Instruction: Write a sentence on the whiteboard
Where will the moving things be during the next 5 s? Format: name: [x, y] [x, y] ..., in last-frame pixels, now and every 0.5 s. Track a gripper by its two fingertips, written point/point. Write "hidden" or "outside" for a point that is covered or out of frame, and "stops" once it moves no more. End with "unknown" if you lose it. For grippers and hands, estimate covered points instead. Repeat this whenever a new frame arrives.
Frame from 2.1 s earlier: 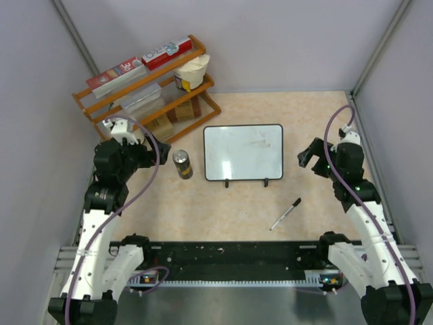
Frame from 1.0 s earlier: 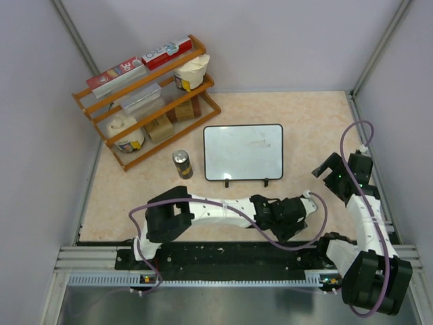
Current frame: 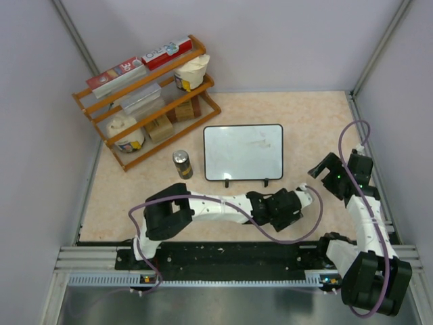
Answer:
white marker with black end: hidden [284, 212] [283, 210] [269, 199] [255, 168] [250, 158] [254, 162] [256, 161] [253, 166] stops
robot's left gripper: [275, 207]/[283, 221] [270, 208]/[276, 216] [274, 213]/[275, 214] [263, 206]/[263, 206] [244, 163]/[244, 163] [244, 167]/[244, 167] [243, 169]/[246, 172] [248, 174]/[248, 174] [244, 179]/[244, 179] stops
robot's right gripper: [310, 172]/[327, 187] [308, 172]/[325, 187] [307, 171]/[324, 185] [303, 165]/[319, 177] [279, 148]/[291, 149] [250, 155]/[254, 154] [246, 159]/[247, 159] [250, 157]/[251, 157] [251, 164]/[256, 159] [248, 165]/[249, 163] [248, 171]/[249, 170]

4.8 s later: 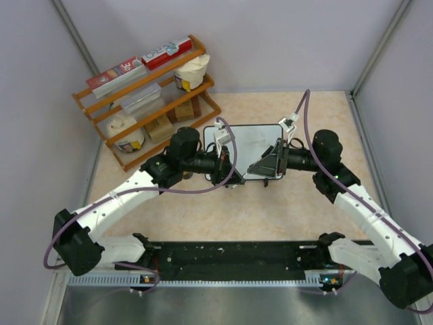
white marker with black end: [252, 167] [252, 167] [252, 168] [259, 167] [279, 161] [283, 162] [283, 162] [284, 164] [287, 168] [289, 170] [292, 170]
black-framed whiteboard: [244, 152] [244, 152] [244, 152] [244, 152] [244, 152] [244, 152] [245, 153] [246, 158] [248, 169] [251, 179] [251, 179]
robot's left gripper: [244, 180]/[244, 180] [244, 181]/[244, 181] [244, 182]/[244, 182] [233, 174]/[244, 184] [220, 183]/[234, 187] [221, 188]/[232, 190] [226, 184]/[231, 185] [227, 189]/[230, 190] [230, 205]/[233, 205] [230, 219]/[246, 221] [224, 223]/[246, 230]
robot's right gripper: [247, 170]/[249, 168] [247, 171]/[250, 168] [247, 167]/[247, 167] [254, 165]/[255, 165] [274, 160]/[276, 160] [277, 160]/[279, 161] [278, 160]/[280, 160] [278, 163]/[280, 163] [280, 165]/[282, 165] [283, 167]/[285, 167] [284, 168]/[286, 168]

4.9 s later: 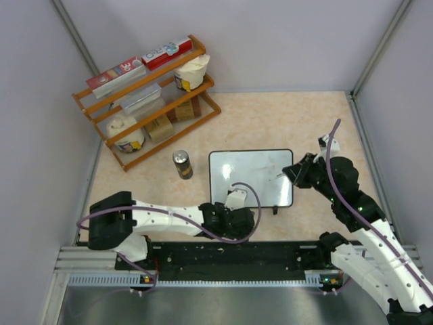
white marker with black end: [292, 170] [291, 171] [290, 172] [288, 174] [287, 177] stops
black and yellow drink can: [183, 165] hidden hidden [183, 165] [183, 165] [183, 165] [183, 165] [183, 164] [184, 163] [188, 157] [193, 151]
robot's left gripper: [224, 227]/[246, 233] [206, 181]/[227, 184] [200, 191]/[217, 192] [195, 194]/[213, 197] [196, 196]/[213, 199] [193, 194]/[209, 195] [194, 194]/[209, 196] [194, 194]/[208, 195] [199, 187]/[212, 190] [210, 181]/[219, 185] [211, 179]/[219, 183]
robot's right gripper: [284, 168]/[286, 168] [284, 169]/[286, 169] [283, 169]/[285, 169] [279, 168]/[281, 167] [282, 174]/[283, 173] [280, 176]/[282, 175] [279, 177]/[281, 177] [278, 177]/[280, 176] stops

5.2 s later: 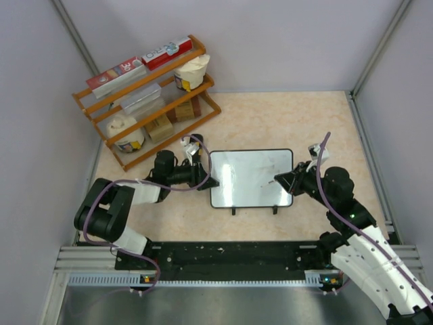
white marker with black end: [284, 177] [280, 175] [273, 171] [255, 171] [248, 160] [245, 155] [244, 157] [246, 162] [247, 165] [249, 163] [250, 159]
robot's left gripper: [214, 180]/[219, 183] [216, 185]/[217, 186] [215, 189]/[216, 190] stops
robot's right gripper: [275, 176]/[277, 175] [273, 174]/[275, 174] [264, 170]/[266, 169] [242, 170]/[243, 169] [235, 158]/[237, 157] [231, 153]/[233, 151] [230, 154]/[232, 153] [233, 160]/[235, 159] [233, 165]/[235, 164] [235, 161]/[237, 159] [237, 156]/[239, 155]

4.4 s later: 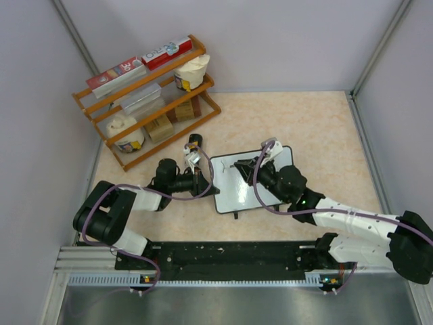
white marker with black end: [249, 163] [250, 159] [250, 158] [250, 161] [251, 164] [256, 162] [258, 161] [257, 161] [257, 160] [256, 162] [257, 164]
robot's right gripper: [235, 162]/[237, 161] [237, 156]/[239, 155] [237, 156]/[239, 156] [234, 160]/[236, 159] [238, 163]/[240, 162] [242, 162]/[244, 161] [247, 159]/[249, 158] [244, 161]/[246, 160] [242, 160]/[244, 159] [243, 160]/[245, 159] [243, 164]/[245, 163]

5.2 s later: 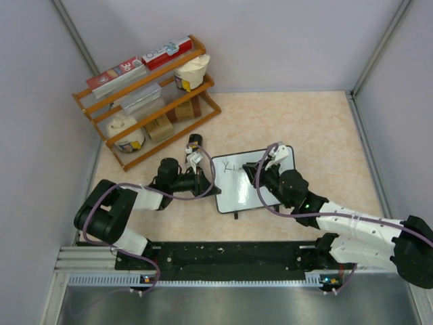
white marker with black end: [258, 165] [258, 159] [257, 158] [258, 157] [261, 156] [261, 160] [262, 164] [262, 165] [262, 165] [262, 163] [262, 160]
robot's right gripper: [244, 164]/[246, 163] [243, 156]/[245, 155] [244, 156]/[246, 155] [244, 155]/[247, 155] [247, 155]/[249, 154] [248, 160]/[250, 160] [249, 164]/[252, 163] [249, 165]/[251, 164] [250, 164]/[252, 163] [249, 162]/[251, 161] [250, 159]/[252, 158]

